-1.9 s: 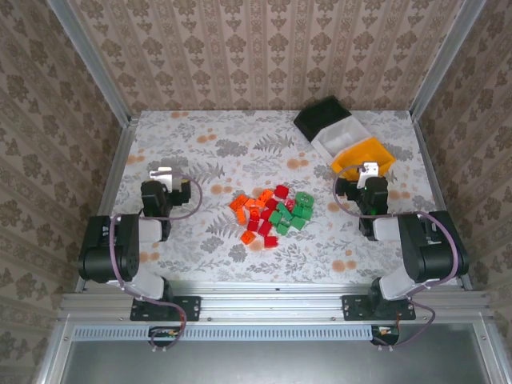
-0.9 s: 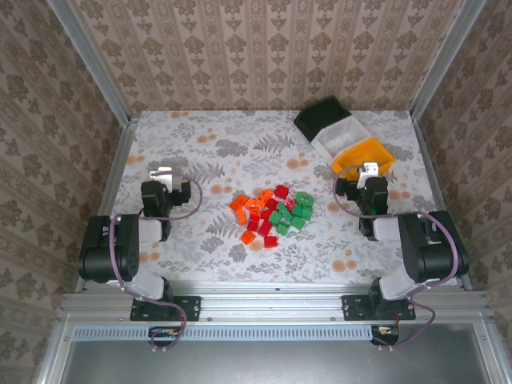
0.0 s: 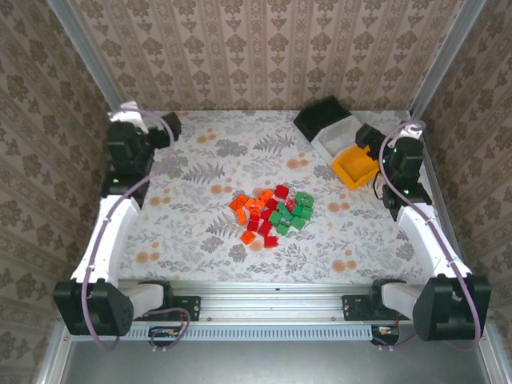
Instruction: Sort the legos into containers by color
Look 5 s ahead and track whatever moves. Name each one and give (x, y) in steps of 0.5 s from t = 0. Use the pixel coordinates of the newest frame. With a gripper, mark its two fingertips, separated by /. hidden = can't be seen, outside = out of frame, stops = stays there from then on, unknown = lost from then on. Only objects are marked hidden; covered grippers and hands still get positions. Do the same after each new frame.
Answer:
black bin: (322, 118) (322, 118) (322, 118) (299, 129) (251, 148) (238, 154) (235, 157) stops
white bin: (342, 140) (342, 140) (342, 140) (326, 145) (284, 153) (273, 156) (270, 158) stops
yellow bin: (362, 162) (362, 162) (362, 162) (353, 163) (319, 159) (308, 158) stops
robot's left gripper: (141, 124)/(170, 115) (155, 148)/(168, 126) (188, 162)/(200, 142) (190, 165)/(203, 144) (190, 165)/(203, 145) (189, 164)/(203, 144) (192, 160)/(206, 141) (228, 164)/(247, 153) (234, 171)/(247, 155) stops
robot's right gripper: (365, 126)/(388, 139) (365, 139)/(380, 154) (370, 165)/(379, 174) (368, 169)/(370, 171) (334, 159)/(335, 160) (318, 157)/(320, 157) (316, 151)/(331, 152) (288, 189)/(302, 183) (276, 207)/(289, 201) (279, 209)/(286, 206) (281, 206)/(285, 204)

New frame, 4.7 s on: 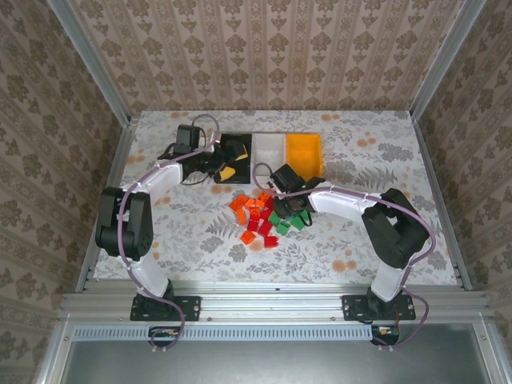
long green lego brick: (284, 211) hidden hidden (304, 157) hidden (298, 161) stops
robot's left gripper: (235, 171)/(247, 155) (235, 171)/(247, 155) (256, 182)/(270, 168) (255, 181)/(269, 167) (246, 177)/(259, 162) (238, 175)/(252, 159) (241, 176)/(255, 160) (242, 177)/(257, 161) (243, 177)/(257, 161) (242, 176)/(256, 160) (221, 163)/(233, 145)
robot's right gripper: (280, 209)/(285, 206) (281, 201)/(285, 199) (304, 145)/(308, 145) (298, 151)/(306, 150) (294, 159)/(304, 157) (303, 209)/(318, 209) (303, 209)/(315, 210) (309, 209)/(321, 211) (308, 211)/(321, 213) (313, 197)/(321, 197) (300, 149)/(307, 149)

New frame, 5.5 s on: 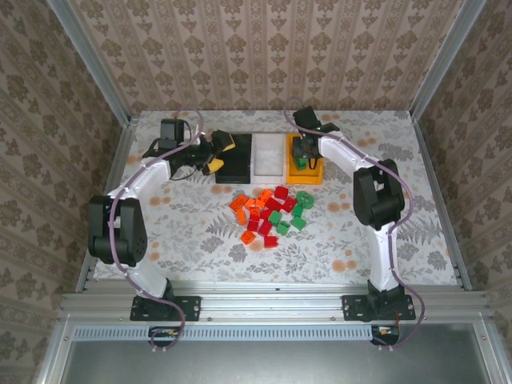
rounded green lego brick: (305, 199) (305, 199) (306, 200) (311, 200) (313, 202) (314, 204) (315, 208) (317, 210) (317, 197) (307, 163) (302, 167)
robot's left gripper: (223, 162)/(235, 144) (250, 174)/(264, 159) (255, 182)/(270, 167) (255, 182)/(270, 167) (255, 183)/(270, 168) (255, 183)/(270, 168) (255, 183)/(270, 168) (257, 184)/(272, 169) (258, 187)/(274, 173) (244, 181)/(259, 165) (236, 177)/(250, 160)
robot's right gripper: (298, 151)/(310, 151) (295, 187)/(310, 186) (299, 197)/(315, 194) (304, 195)/(319, 193) (304, 198)/(322, 195) (305, 197)/(323, 193) (309, 198)/(321, 196) (311, 203)/(325, 202) (313, 191)/(322, 190) (299, 149)/(308, 148) (294, 154)/(308, 152)

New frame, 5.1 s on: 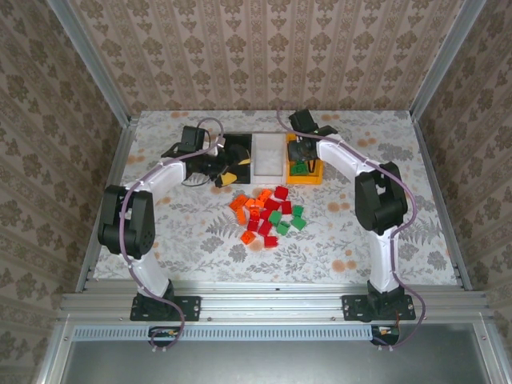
orange lego brick: (248, 238) (248, 238) (248, 238) hidden hidden hidden hidden hidden hidden hidden (276, 158)
robot's left gripper: (236, 177)/(250, 160) (216, 169)/(228, 150) (206, 165)/(217, 144) (208, 164)/(218, 144) (208, 164)/(218, 143) (210, 163)/(220, 143) (210, 163)/(220, 143) (215, 164)/(226, 145) (224, 169)/(237, 150) (237, 173)/(252, 162) (233, 197)/(249, 193)
robot's right gripper: (295, 154)/(309, 152) (263, 191)/(274, 186) (240, 246)/(253, 239) (237, 245)/(251, 238) (235, 241)/(247, 236) (234, 240)/(242, 236) (238, 219)/(246, 216) (263, 151)/(271, 149) (262, 157)/(274, 154) (289, 183)/(300, 181) (295, 199)/(307, 198)

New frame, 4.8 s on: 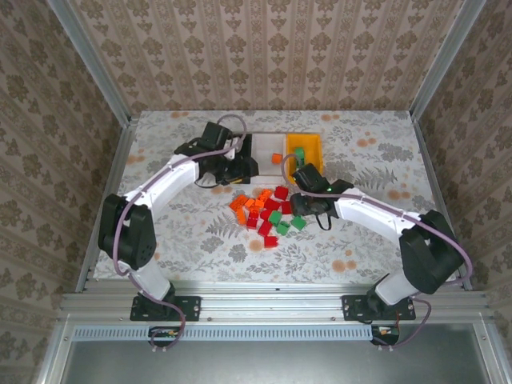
red lego brick: (270, 242) (270, 242) (270, 242) hidden hidden hidden hidden (237, 171) stops
robot's left gripper: (241, 179)/(256, 174) (228, 210)/(243, 207) (199, 203)/(222, 191) (201, 205)/(222, 193) (201, 204)/(222, 192) (199, 204)/(219, 191) (195, 219)/(208, 201) (197, 217)/(210, 199) (213, 218)/(230, 207) (227, 222)/(246, 214) (226, 222)/(246, 213)
robot's right gripper: (297, 205)/(308, 203) (281, 205)/(292, 202) (260, 238)/(276, 231) (265, 245)/(282, 241) (266, 243)/(277, 241) (256, 223)/(267, 220) (233, 163)/(242, 160) (231, 164)/(245, 158) (265, 185)/(276, 180) (271, 219)/(285, 212) (267, 220)/(280, 212)

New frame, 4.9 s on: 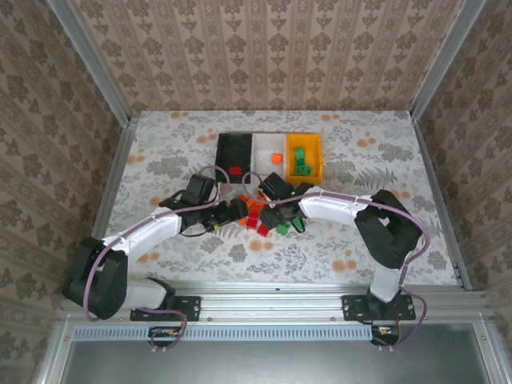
robot's left gripper: (226, 222)/(246, 214) (226, 220)/(247, 212) (229, 220)/(249, 213) (251, 219)/(271, 219) (267, 221)/(285, 225) (261, 225)/(277, 231) (261, 225)/(274, 230) (260, 225)/(276, 233) (261, 226)/(275, 232) (261, 228)/(274, 234) (264, 229)/(270, 232)
robot's right gripper: (268, 220)/(282, 212) (268, 218)/(278, 212) (273, 206)/(284, 201) (298, 152)/(309, 151) (299, 150)/(316, 147) (311, 164)/(329, 164) (313, 168)/(331, 167) stops

